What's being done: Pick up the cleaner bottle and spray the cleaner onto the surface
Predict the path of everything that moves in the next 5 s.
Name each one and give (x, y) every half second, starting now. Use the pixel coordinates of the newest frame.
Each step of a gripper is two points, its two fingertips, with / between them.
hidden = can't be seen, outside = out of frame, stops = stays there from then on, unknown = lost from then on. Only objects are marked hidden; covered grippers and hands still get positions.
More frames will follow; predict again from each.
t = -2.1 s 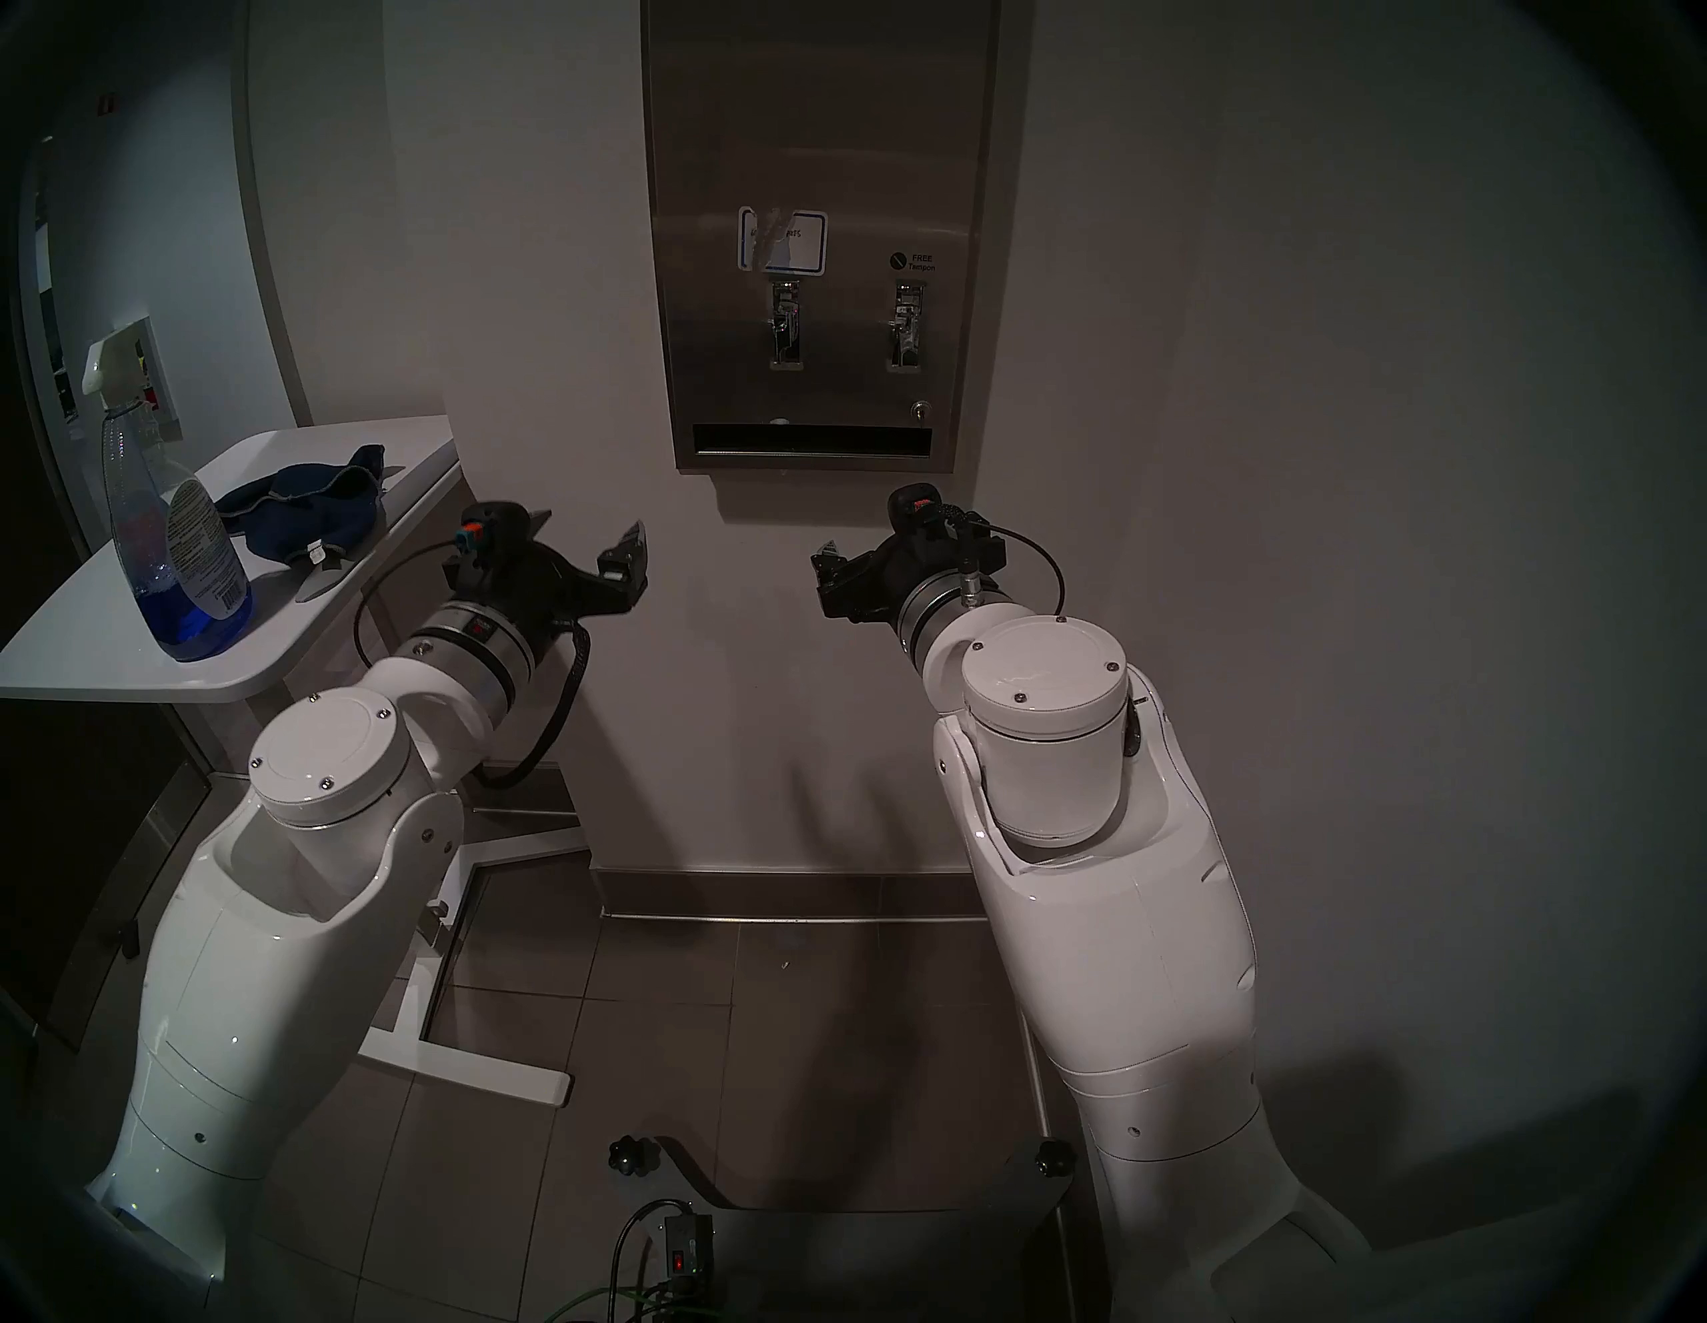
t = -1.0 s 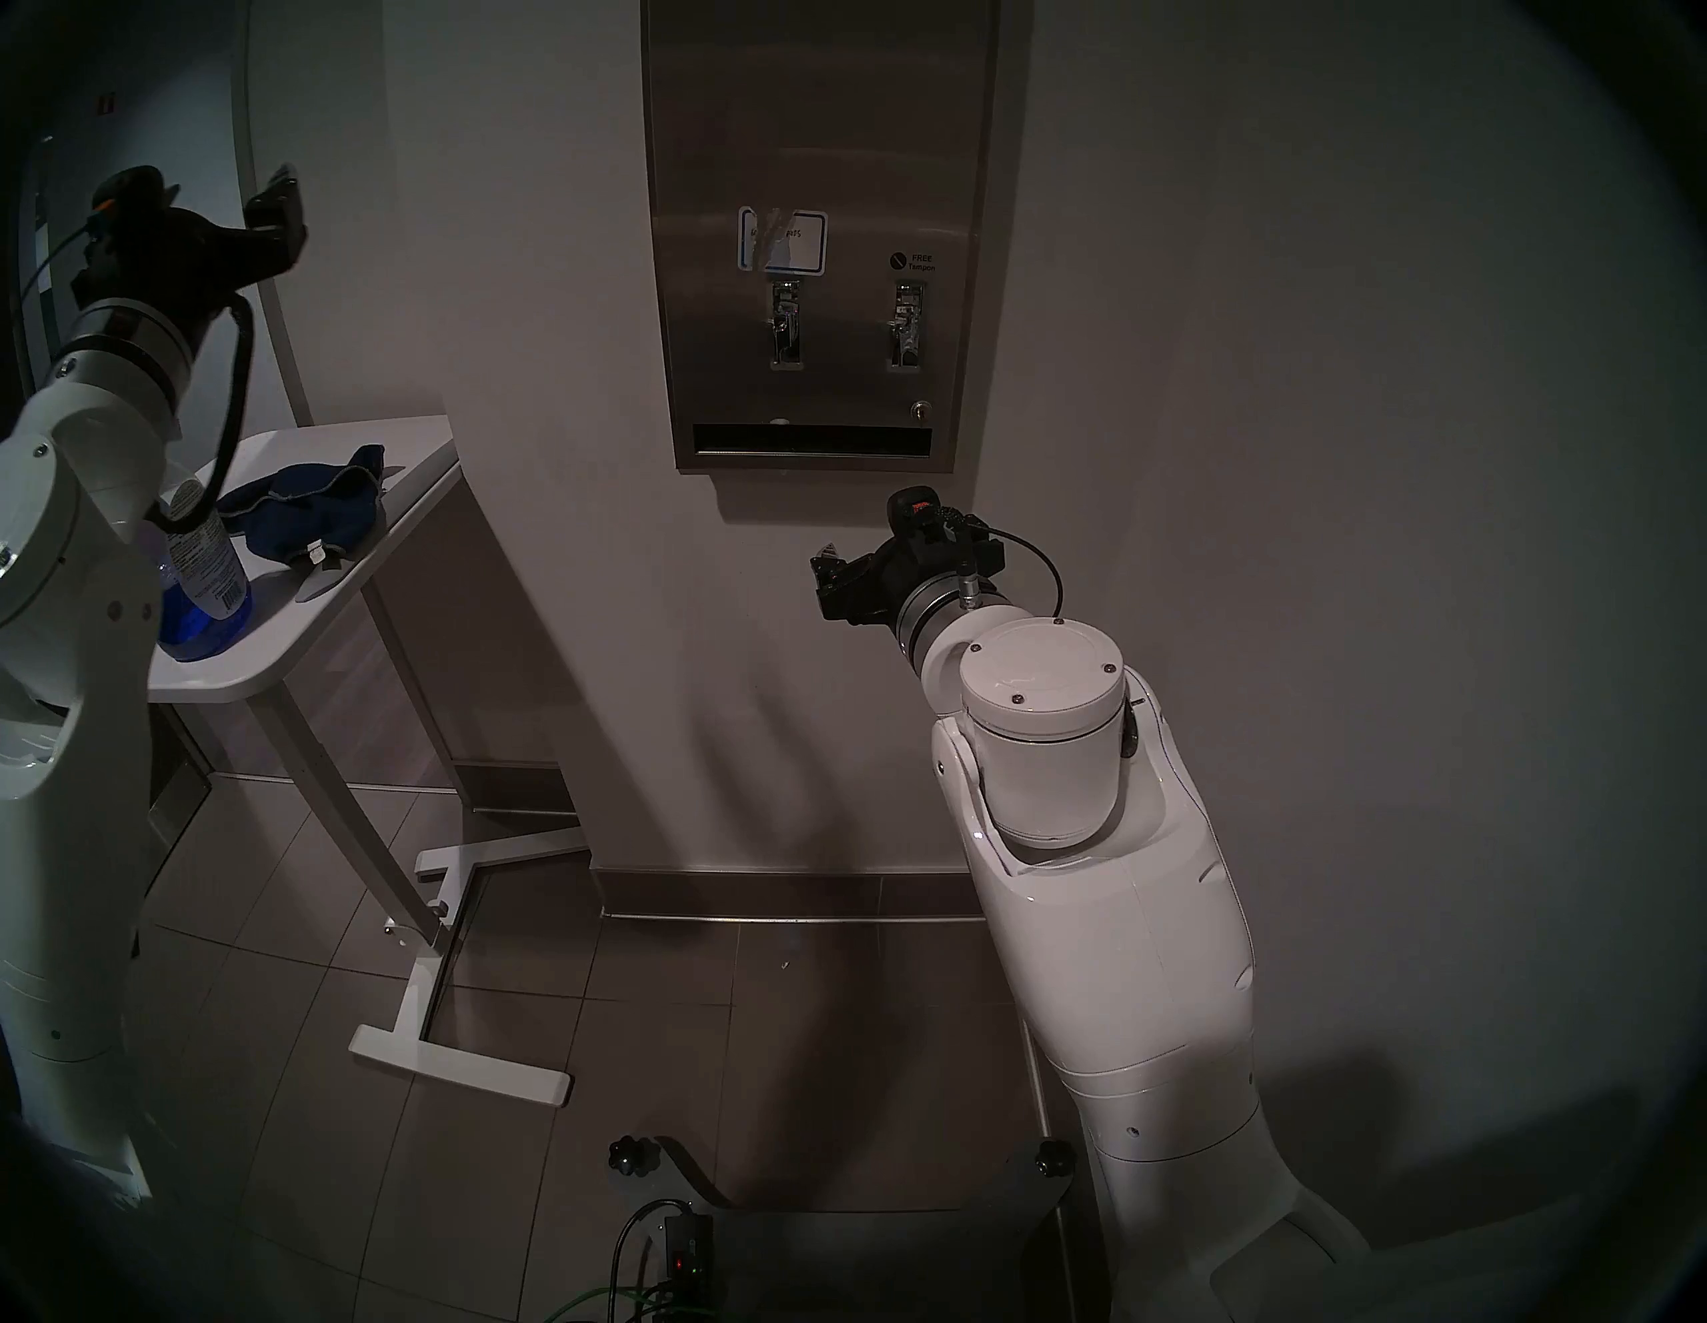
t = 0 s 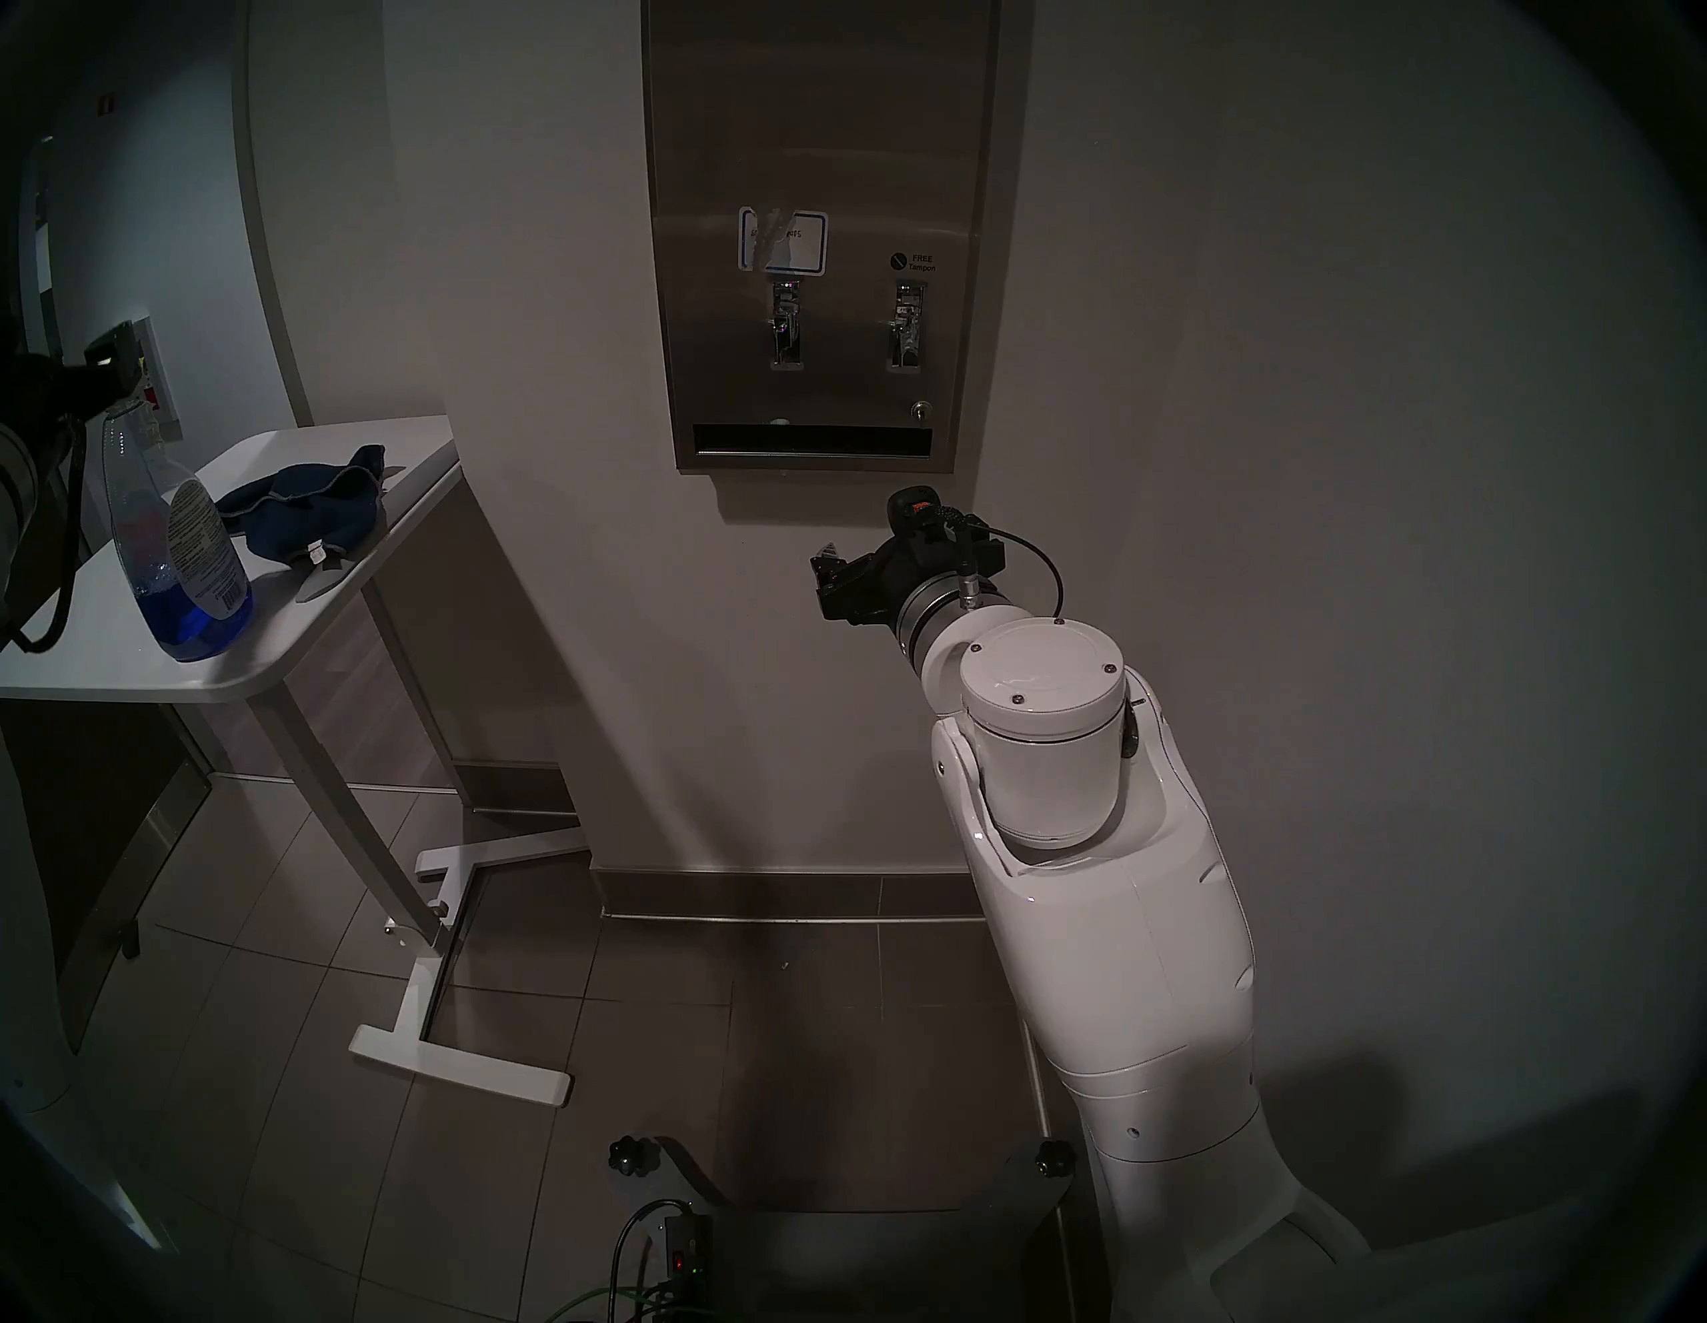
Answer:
blue cleaner spray bottle: (168, 520) (168, 520) (168, 520) (168, 519) (168, 516) (168, 514) (214, 495) (330, 453) (446, 411) (534, 378) (616, 348)
robot's left gripper: outside outside/(136, 431) (108, 488)/(171, 460) (105, 479)/(156, 447) (122, 472)/(193, 448) (128, 460)/(152, 450) (137, 451)/(162, 440) (237, 383)/(270, 377) (385, 345)/(419, 344) (523, 339)/(556, 339) (584, 291)/(618, 292)

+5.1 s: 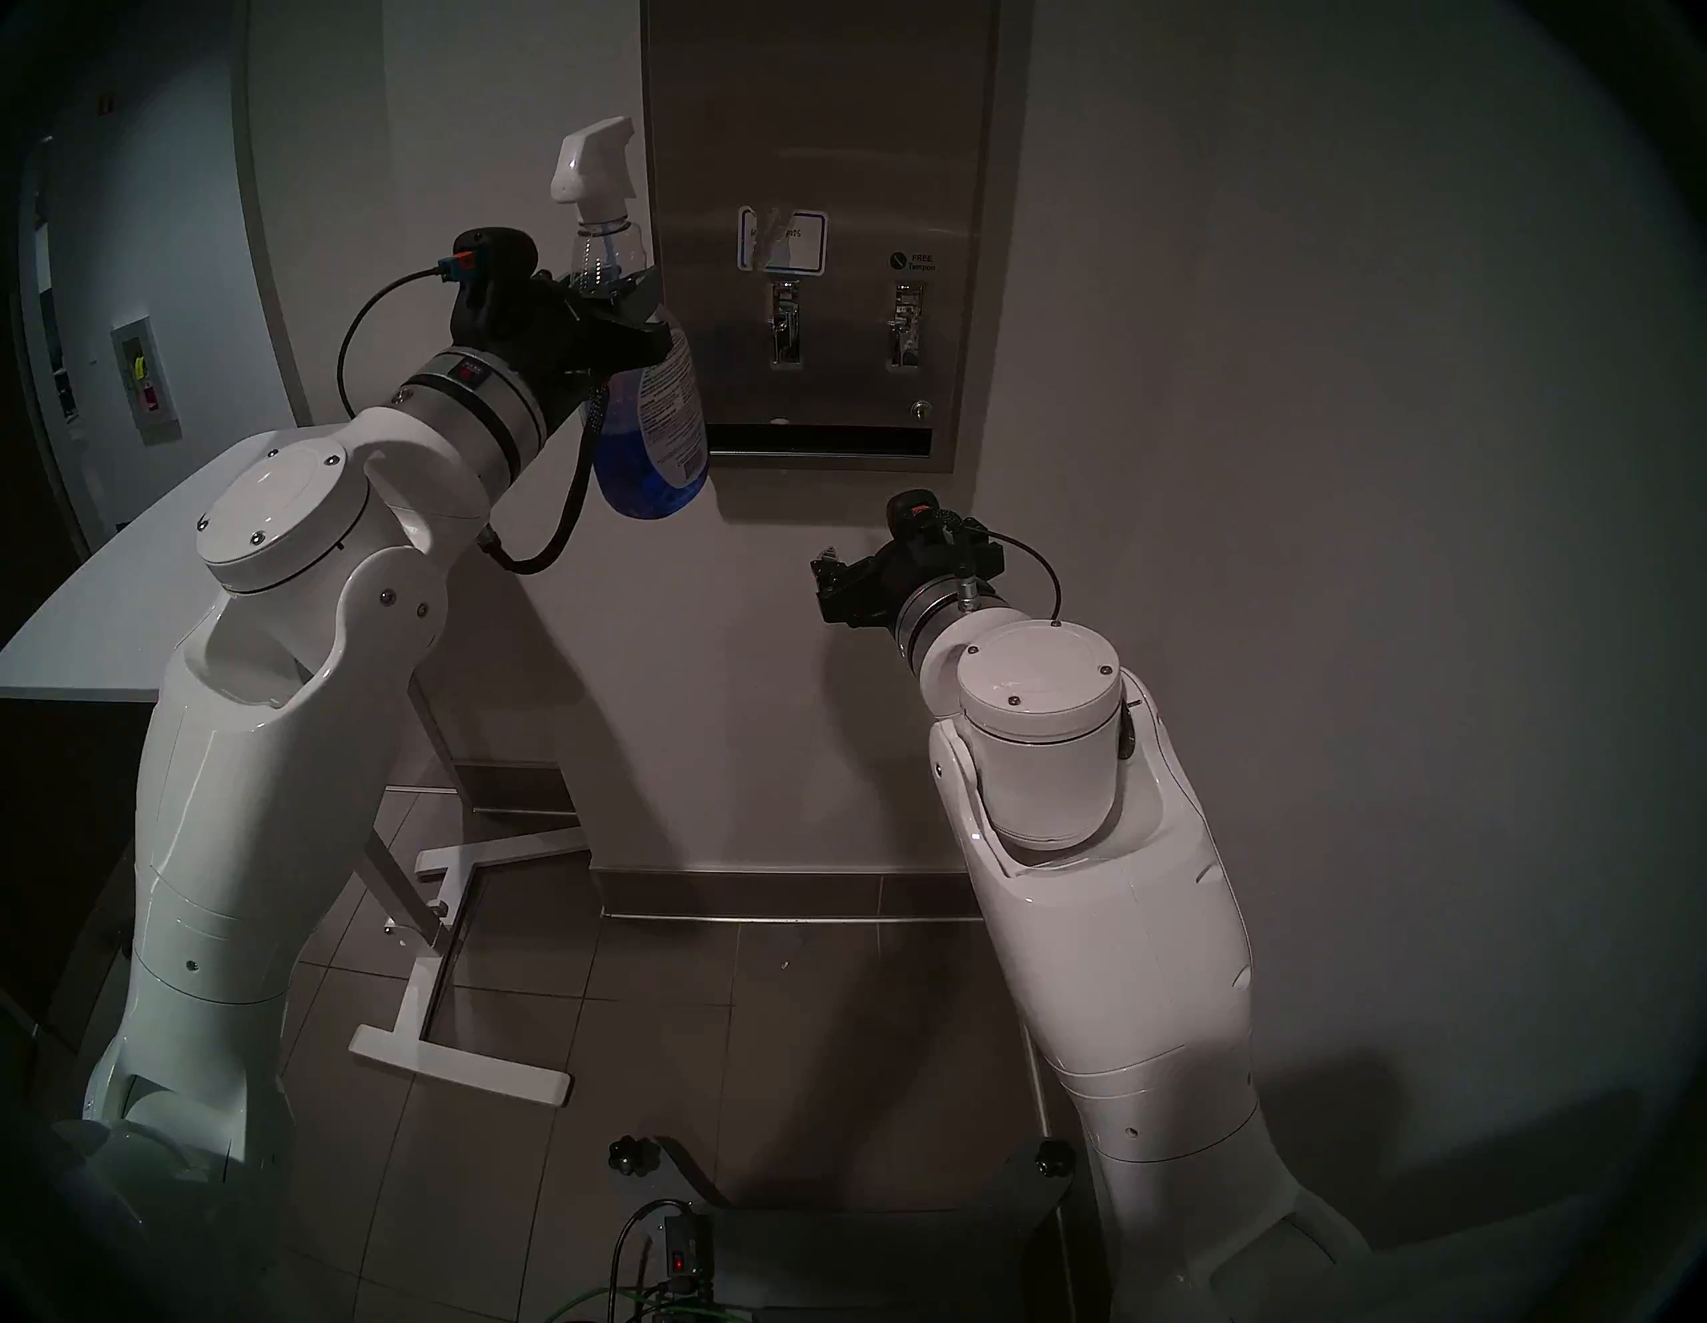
blue cleaner spray bottle: (632, 341) (669, 296) (696, 278) (701, 265) (701, 253) (708, 246) (717, 235) (730, 221) (739, 210) (745, 203) (745, 197)
robot's left gripper: (590, 283)/(625, 284) (626, 236)/(663, 239) (655, 216)/(691, 218) (660, 200)/(696, 201) (660, 190)/(696, 190) (672, 183)/(706, 182) (683, 168)/(717, 168) (693, 156)/(727, 155) (703, 144)/(737, 143) (711, 133)/(745, 133) (713, 125)/(746, 124)

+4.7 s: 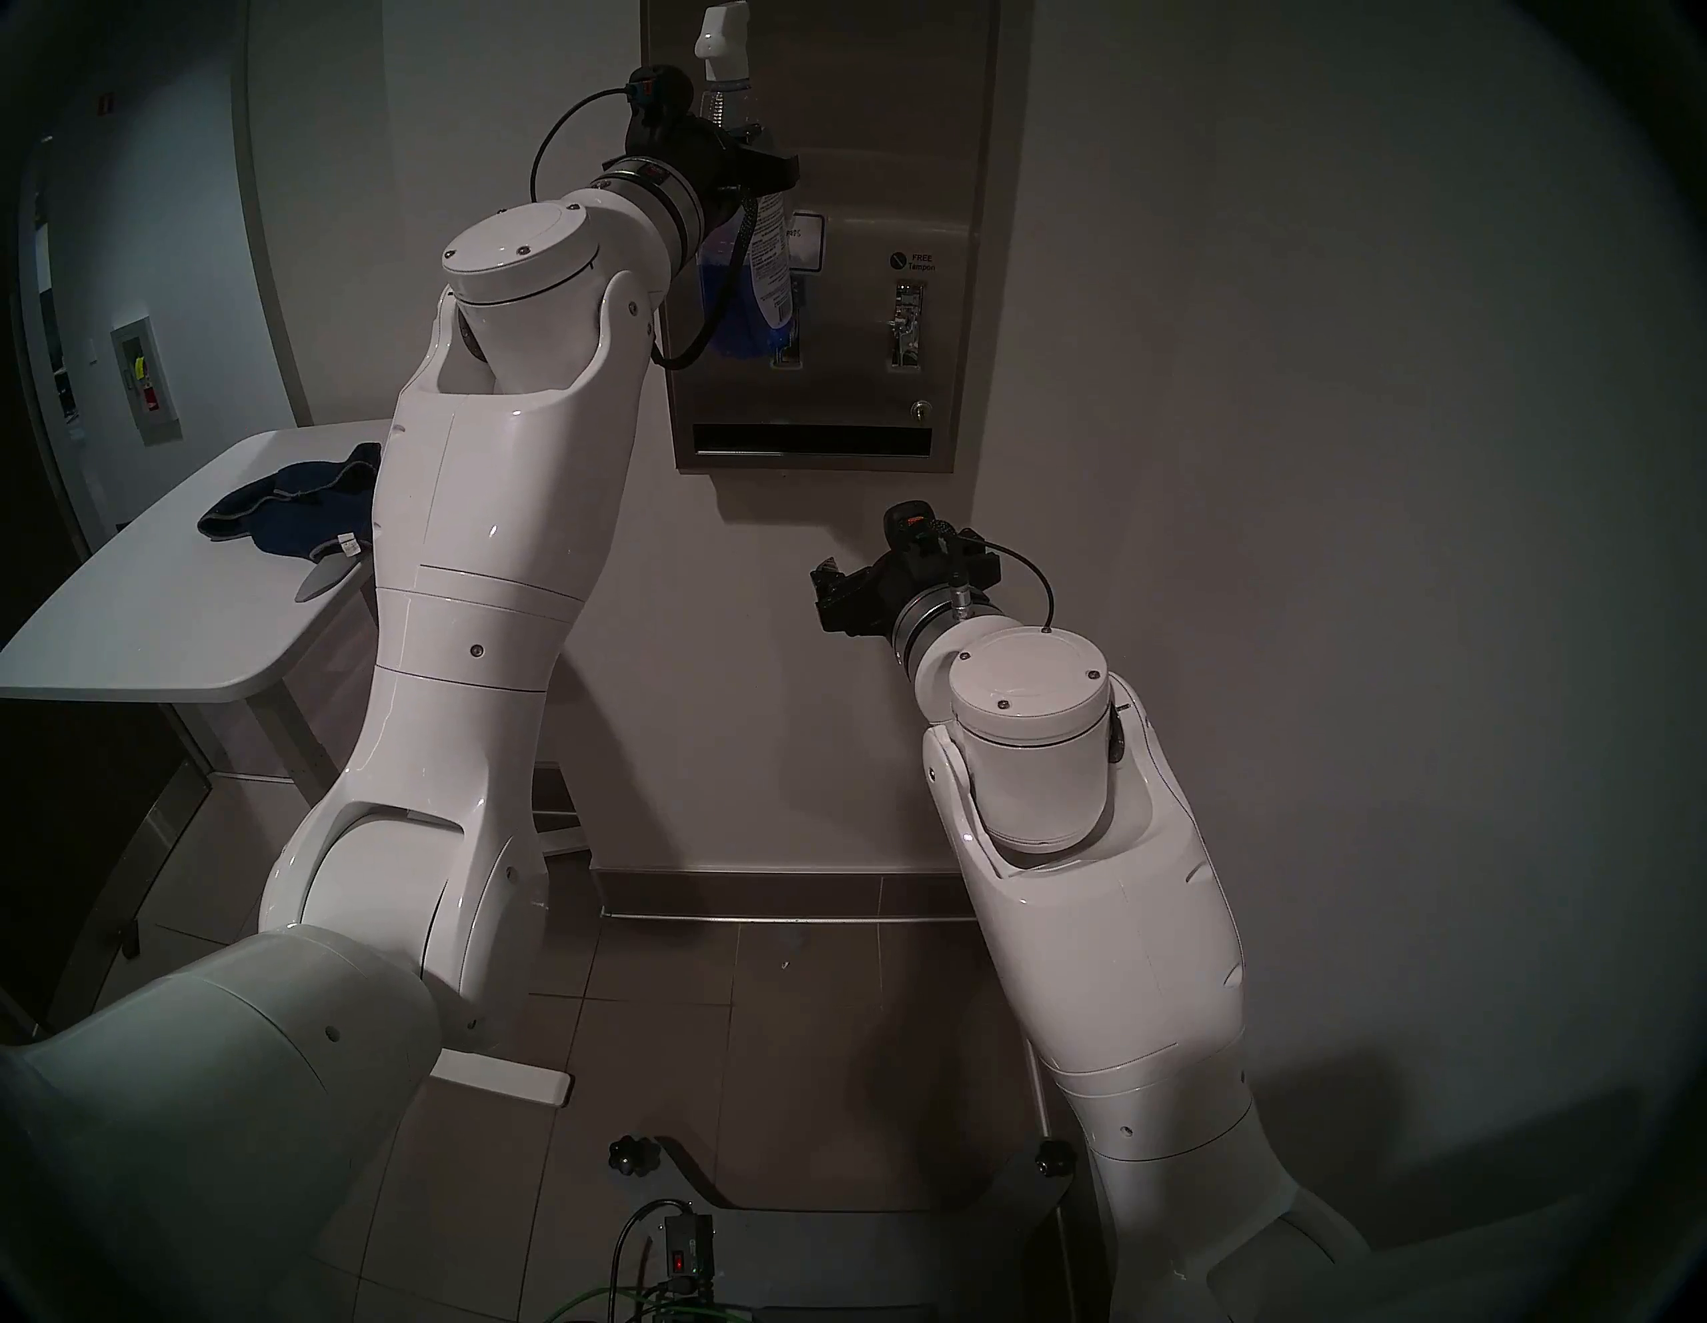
blue cleaner spray bottle: (747, 200) (744, 195) (773, 181) (790, 180) (779, 197) (765, 168) (752, 141) (737, 109) stops
robot's left gripper: (711, 129)/(744, 128) (719, 122)/(753, 121) (751, 103)/(784, 102) (777, 100)/(810, 101) (766, 113)/(799, 116) (754, 83)/(788, 86) (741, 54)/(777, 56) outside (705, 3)/(745, 2) stops
robot's right gripper: (932, 550)/(846, 574) (932, 549)/(846, 573) (932, 548)/(846, 571) (933, 544)/(846, 568) (934, 542)/(847, 566) (934, 541)/(847, 565) (935, 540)/(847, 564) (934, 539)/(846, 562) (931, 539)/(844, 563) (955, 525)/(866, 548) (1040, 403)/(942, 425)

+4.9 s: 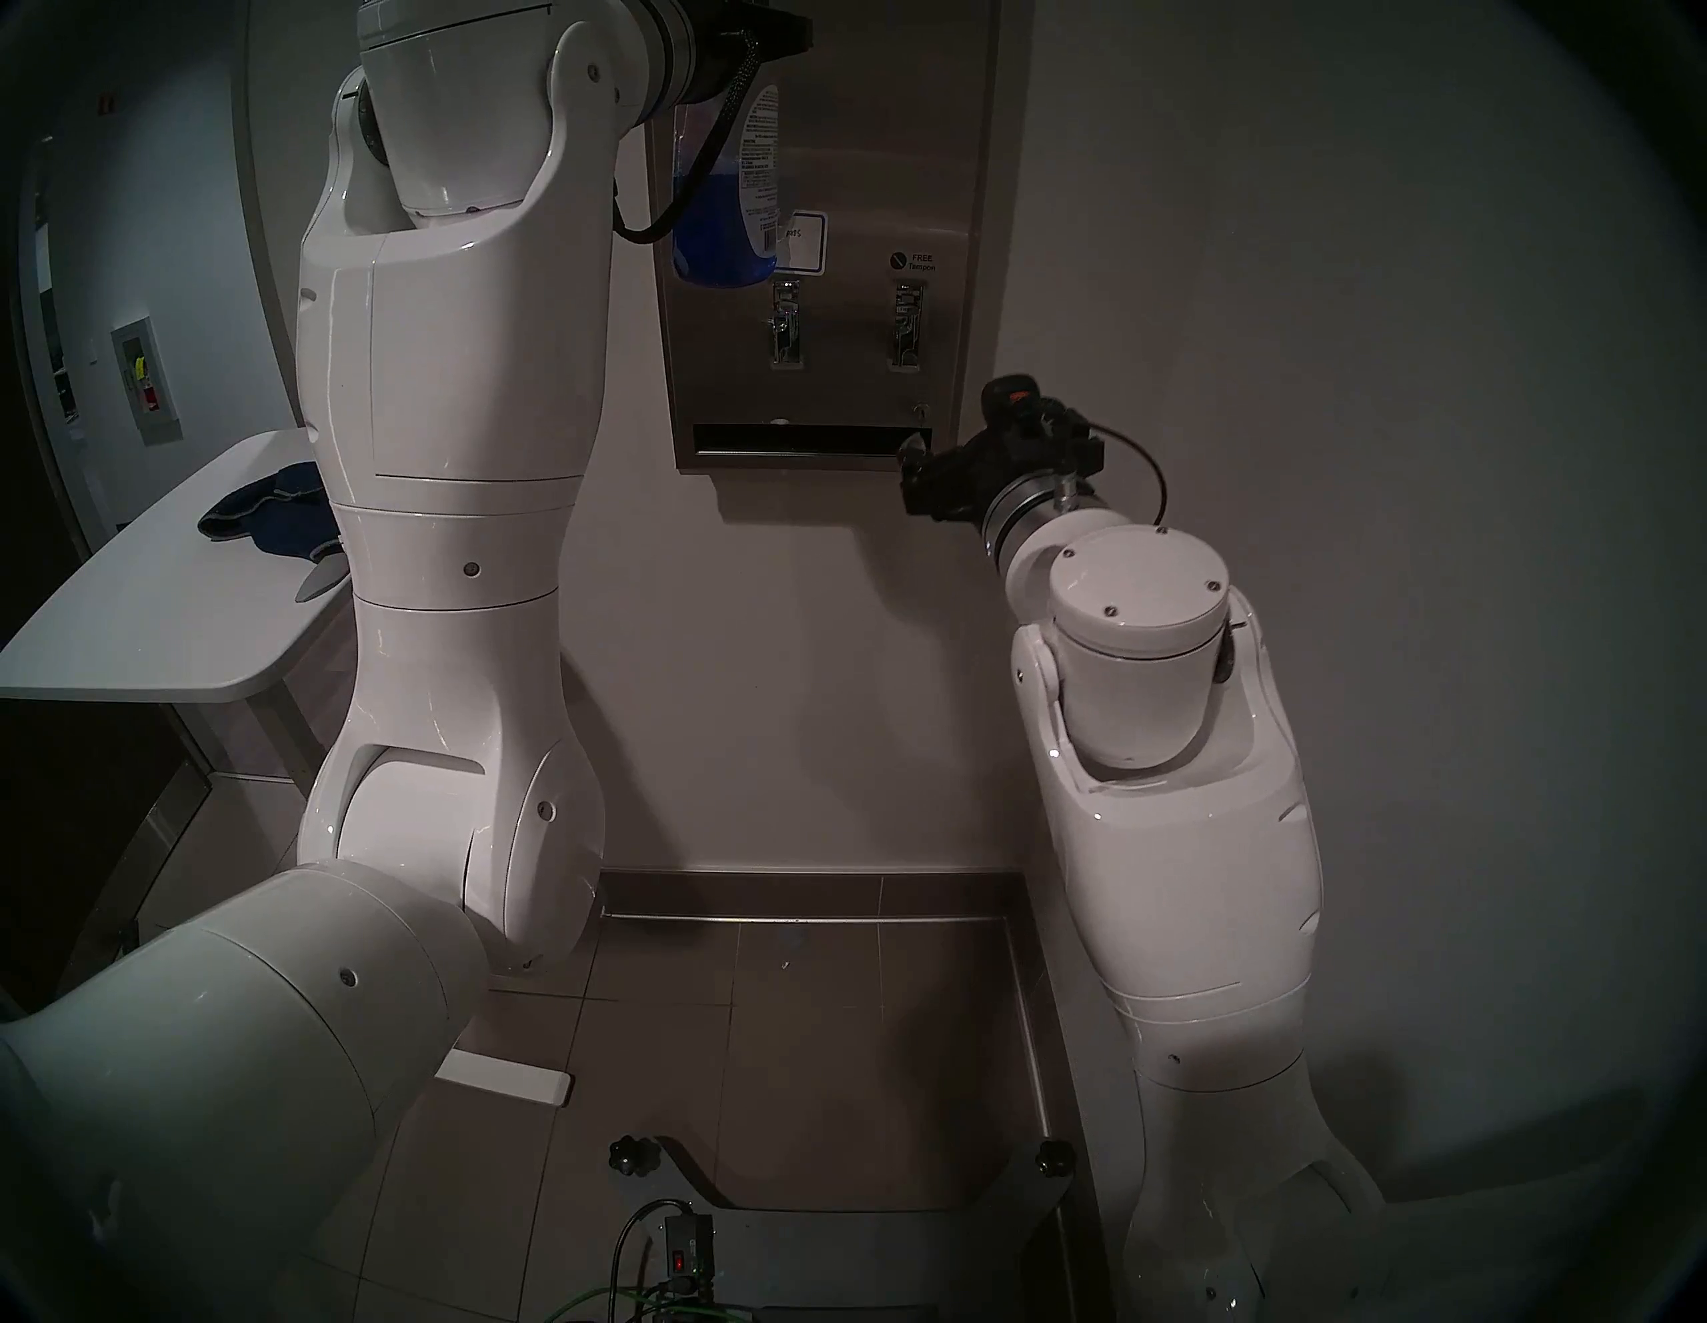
blue cleaner spray bottle: (733, 107) (733, 117) (733, 125) (733, 129) (735, 131) (736, 131) (736, 134) (736, 141) stops
robot's left gripper: (705, 10)/(745, 9) (705, 21)/(744, 20) (704, 30)/(743, 28) (703, 35)/(742, 33) (705, 35)/(744, 33) (705, 33)/(745, 31) (706, 36)/(745, 34) (707, 47)/(745, 44) stops
robot's right gripper: (1032, 423)/(935, 445) (1076, 293)/(967, 314) (1101, 165)/(981, 185) (1051, 75)/(926, 95) (1027, 41)/(906, 57) (1033, 6)/(916, 18) outside outside outside outside outside

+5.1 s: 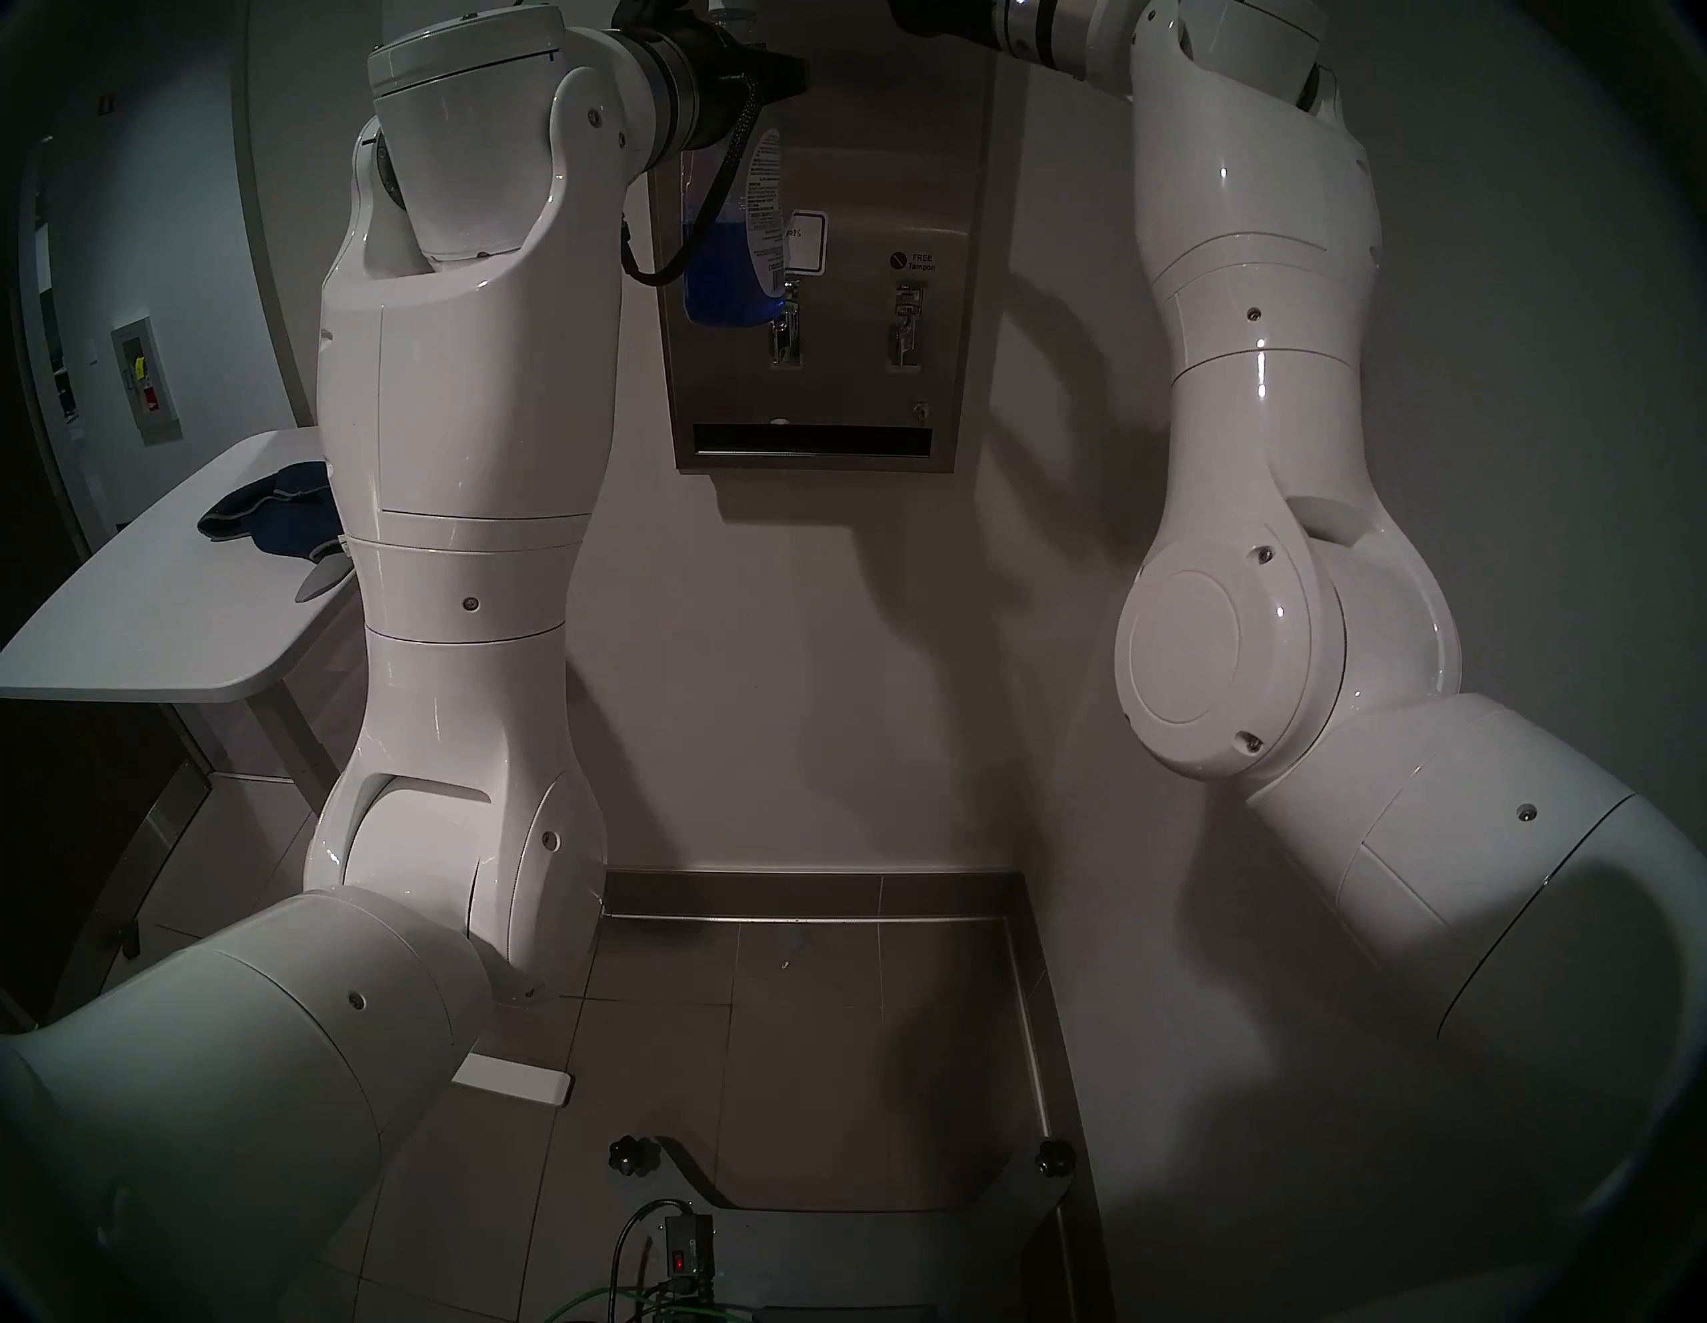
robot's right gripper: outside outside outside outside outside outside outside outside (860, 5)/(849, 39) outside/(836, 21) outside

